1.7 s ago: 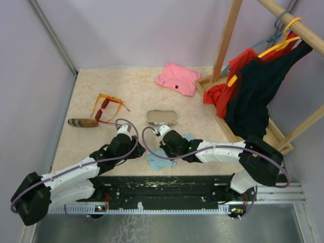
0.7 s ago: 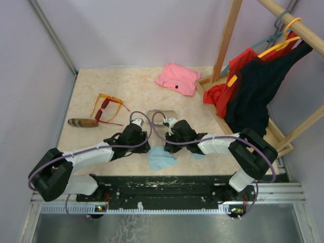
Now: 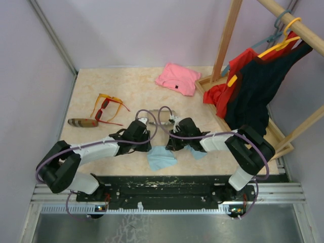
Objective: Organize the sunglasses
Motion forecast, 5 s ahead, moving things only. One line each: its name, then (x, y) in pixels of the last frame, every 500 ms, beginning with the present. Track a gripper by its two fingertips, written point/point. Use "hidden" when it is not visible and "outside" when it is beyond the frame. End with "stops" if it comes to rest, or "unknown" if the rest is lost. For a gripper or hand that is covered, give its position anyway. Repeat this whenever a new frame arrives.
light blue cleaning cloth: (161, 158) (161, 158) (161, 158) (161, 157) (162, 154) (161, 150) (160, 150) (160, 151) (160, 152) stops
robot's left gripper: (146, 147)/(151, 148) (147, 149)/(151, 150) (149, 149)/(152, 150) (150, 149)/(150, 149) (150, 143)/(150, 143) (150, 136)/(150, 136) (150, 140)/(150, 140) (150, 141)/(150, 141) (150, 144)/(150, 144) (150, 145)/(150, 145) (147, 146)/(150, 147)
robot's right gripper: (166, 148)/(167, 148) (166, 148)/(167, 147) (166, 148)/(167, 147) (166, 148)/(167, 147) (168, 143)/(168, 143) (168, 137)/(168, 137) (167, 138)/(168, 138) (168, 144)/(168, 143) (168, 146)/(168, 146) (168, 148)/(168, 148) (168, 151)/(169, 150)

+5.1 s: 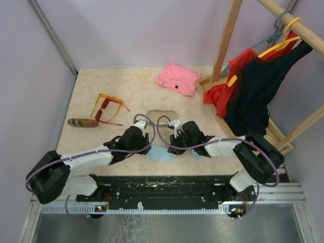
robot's left gripper: (147, 146)/(151, 147) (146, 145)/(150, 146) (145, 145)/(150, 146) (146, 148)/(150, 149) (148, 145)/(153, 146) (151, 146)/(156, 147) (154, 147)/(158, 148) (153, 148)/(158, 149) (153, 150)/(155, 150) (154, 149)/(154, 149) (151, 152)/(151, 152)
robot's right gripper: (168, 151)/(169, 150) (167, 153)/(167, 153) (168, 159)/(169, 159) stops

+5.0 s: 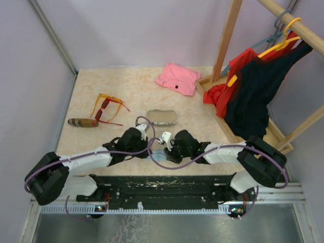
robot's left gripper: (151, 152)/(151, 152) (149, 154)/(151, 155) (145, 153)/(149, 154) (143, 152)/(149, 153) (146, 155)/(150, 155) (147, 154)/(151, 154) (149, 153)/(149, 154) (150, 151)/(150, 151) (148, 147)/(148, 147) stops
robot's right gripper: (167, 159)/(168, 157) (167, 161)/(169, 157) (166, 158)/(169, 153) (173, 149)/(179, 146) (174, 148)/(180, 146) (174, 148)/(180, 146) (174, 148)/(180, 146) (174, 148)/(180, 146) (174, 148)/(181, 145) (173, 148)/(180, 145) (167, 146)/(173, 145)

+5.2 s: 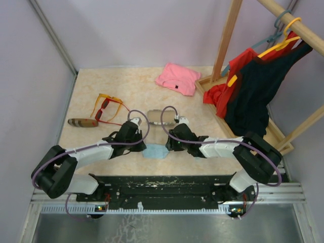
light blue cleaning cloth: (155, 151) (155, 151) (155, 151) (157, 149) (159, 147) (162, 144) (164, 140) (165, 138) (164, 135) (163, 129) (162, 123)
robot's left gripper: (145, 147)/(145, 147) (146, 146)/(146, 146) (146, 146)/(146, 146) (146, 146)/(146, 146) (147, 145)/(147, 145) (150, 142)/(150, 142) (151, 135)/(151, 135) (152, 133)/(152, 133) (152, 130)/(152, 130) (153, 116)/(153, 116) (150, 115)/(150, 115)
robot's right gripper: (166, 145)/(173, 145) (167, 147)/(171, 146) (166, 147)/(170, 146) (166, 147)/(168, 147) (168, 145)/(168, 145) (173, 137)/(173, 137) (176, 137)/(176, 137) (176, 134)/(177, 134) (175, 131)/(175, 131) (176, 119)/(176, 119) (173, 117)/(174, 117)

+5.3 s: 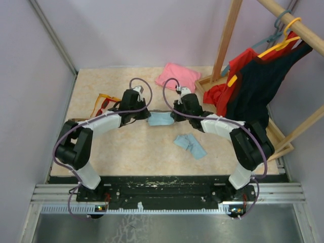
robot's left gripper: (150, 115)/(150, 115) (151, 115)/(151, 115) (151, 115)/(151, 115) (152, 114)/(152, 114) (151, 113)/(151, 113) (151, 112)/(151, 112) (150, 111)/(151, 111) (149, 111)/(152, 111) (148, 111)/(152, 111) (145, 112)/(151, 110) (134, 111)/(141, 109)
robot's right gripper: (171, 115)/(172, 115) (172, 116)/(172, 116) (173, 116)/(173, 116) (173, 115)/(174, 115) (172, 113)/(173, 113) (173, 113)/(173, 113) (173, 113)/(173, 113) (172, 113)/(176, 113) (173, 110)/(178, 109) (176, 112)/(182, 111) (175, 108)/(181, 107)

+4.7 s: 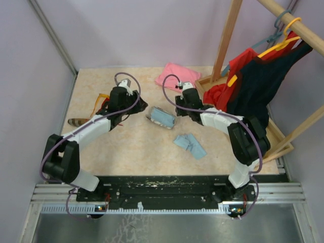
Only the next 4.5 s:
robot's left gripper: (140, 106)/(147, 104) (131, 122)/(138, 120) (129, 124)/(136, 122) (129, 125)/(136, 122) (130, 125)/(137, 122) (134, 126)/(141, 123) (133, 121)/(140, 118) (125, 116)/(133, 113) (106, 115)/(114, 109) (104, 123)/(111, 116)
robot's right gripper: (176, 110)/(182, 109) (175, 111)/(181, 110) (176, 121)/(182, 119) (174, 126)/(179, 125) (179, 125)/(184, 123) (174, 112)/(179, 111) (173, 110)/(179, 109) (172, 111)/(177, 110) (180, 123)/(186, 122) (182, 125)/(188, 124)

